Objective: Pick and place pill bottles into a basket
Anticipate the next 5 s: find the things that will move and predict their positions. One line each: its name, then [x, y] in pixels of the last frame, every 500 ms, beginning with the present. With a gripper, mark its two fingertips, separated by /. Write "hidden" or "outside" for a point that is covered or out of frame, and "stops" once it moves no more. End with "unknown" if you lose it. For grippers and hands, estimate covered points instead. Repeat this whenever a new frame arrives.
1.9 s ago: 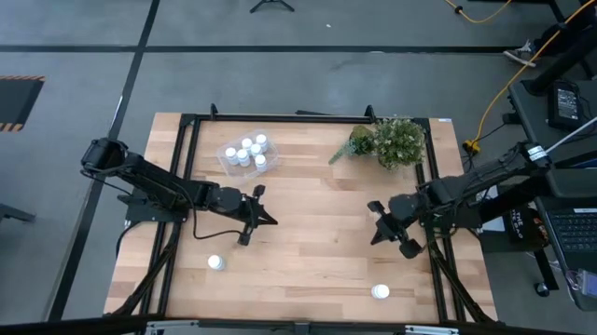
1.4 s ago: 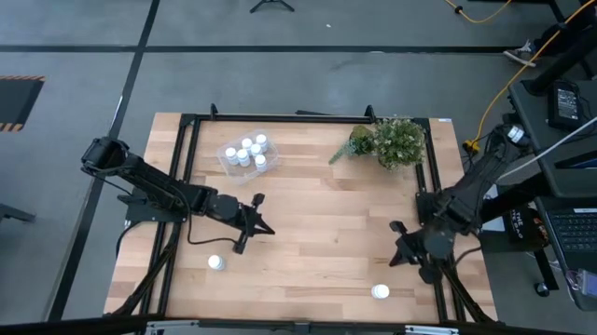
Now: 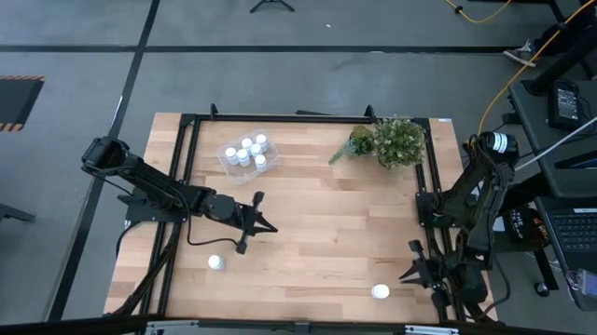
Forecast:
white pill bottle: [380, 291] [380, 291] [380, 291] [380, 291] [380, 291] [380, 291] [380, 291] [380, 291] [380, 292] [372, 281] [362, 266]
robot's left gripper: [278, 230]/[278, 230] [278, 230]/[278, 230] [279, 226]/[279, 226] [279, 226]/[279, 226] [279, 225]/[279, 226] [279, 225]/[279, 226] [279, 226]/[279, 226] [279, 226]/[279, 226] [279, 226]/[279, 226] [279, 225]/[279, 226] [280, 213]/[280, 214]
robot's right gripper: [401, 282]/[400, 279] [399, 284]/[395, 275] [395, 278]/[390, 264] [395, 282]/[388, 263] [391, 292]/[382, 274] [384, 298]/[376, 280] [384, 302]/[375, 284] [381, 303]/[372, 286] [379, 300]/[373, 289] [376, 299]/[371, 289] [364, 283]/[358, 273]

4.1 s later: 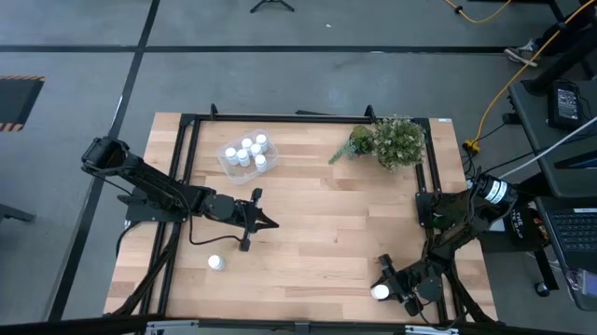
white pill bottle: [380, 292] [370, 278] [360, 263] [346, 233] [332, 202] [327, 198] [317, 197] [308, 196] [299, 196] stops
robot's left gripper: [279, 226]/[279, 226] [279, 225]/[279, 225] [279, 211]/[279, 212] [279, 197]/[280, 204] [278, 186]/[281, 198] [278, 183]/[282, 199] [293, 187]/[295, 204] [298, 184]/[300, 201] [300, 187]/[301, 204] stops
robot's right gripper: [379, 299]/[373, 289] [375, 299]/[369, 289] [360, 274]/[355, 263] [339, 233]/[335, 223] [330, 213]/[328, 203] [325, 207]/[324, 197] [317, 207]/[315, 197] [304, 206]/[303, 195] [295, 205]/[293, 194] stops

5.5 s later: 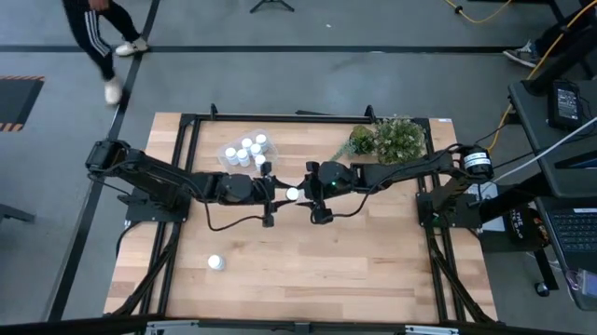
white pill bottle: [293, 195] [276, 181] [258, 167] [254, 165] [250, 162] [245, 159] [247, 159] [249, 158] [252, 160] stops
robot's left gripper: [295, 188]/[296, 199] [277, 173]/[280, 183] [260, 163]/[263, 171] [253, 153]/[258, 161] [250, 152]/[255, 158] [245, 154]/[251, 161] [246, 154]/[251, 160] [249, 153]/[254, 159] [251, 154]/[256, 160] stops
robot's right gripper: [297, 206]/[295, 193] [314, 206]/[312, 197] [328, 204]/[327, 203] [332, 208]/[332, 208] stops

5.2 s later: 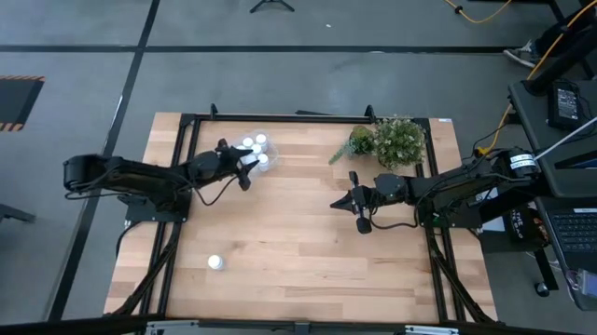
robot's left gripper: [254, 152]/[260, 160] [254, 171]/[256, 179] [246, 213]/[246, 213] [235, 232]/[235, 232] [230, 243]/[230, 243] [220, 250]/[220, 251] [227, 241]/[223, 249] [230, 238]/[221, 252] [226, 254]/[215, 267] stops

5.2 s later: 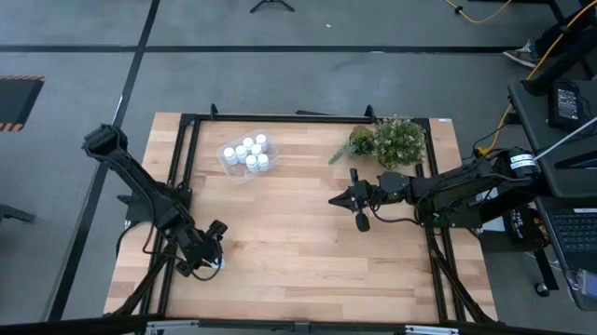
white pill bottle: [216, 262] [216, 262] [217, 262] [224, 261] [229, 240] [236, 212] [243, 178] [241, 158] [241, 161] [241, 164] hidden
robot's left gripper: [222, 252]/[212, 265] [224, 255]/[213, 267] [223, 255]/[214, 266] [227, 255]/[220, 263] [230, 237]/[227, 247] [238, 207]/[239, 216] [243, 178]/[246, 187] [236, 154]/[242, 161] stops

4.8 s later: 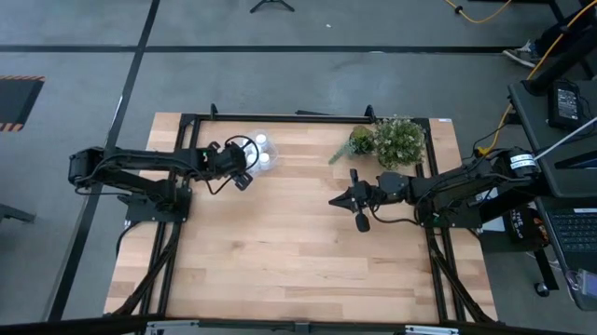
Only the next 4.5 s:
robot's left gripper: [238, 160]/[244, 166] [237, 160]/[243, 166] [238, 160]/[245, 167] [241, 161]/[249, 169] [242, 161]/[247, 167] [241, 159]/[248, 168] [243, 152]/[251, 161] [237, 160]/[240, 166] [237, 179]/[237, 179] [235, 181]/[235, 181]
robot's right gripper: [329, 204]/[329, 204] [329, 204]/[329, 204] [329, 204]/[329, 204] [329, 204]/[329, 204] [330, 204]/[330, 204] [330, 205]/[330, 204] [330, 205]/[330, 205] [332, 207]/[332, 207] [356, 191]/[356, 191] [371, 189]/[371, 189]

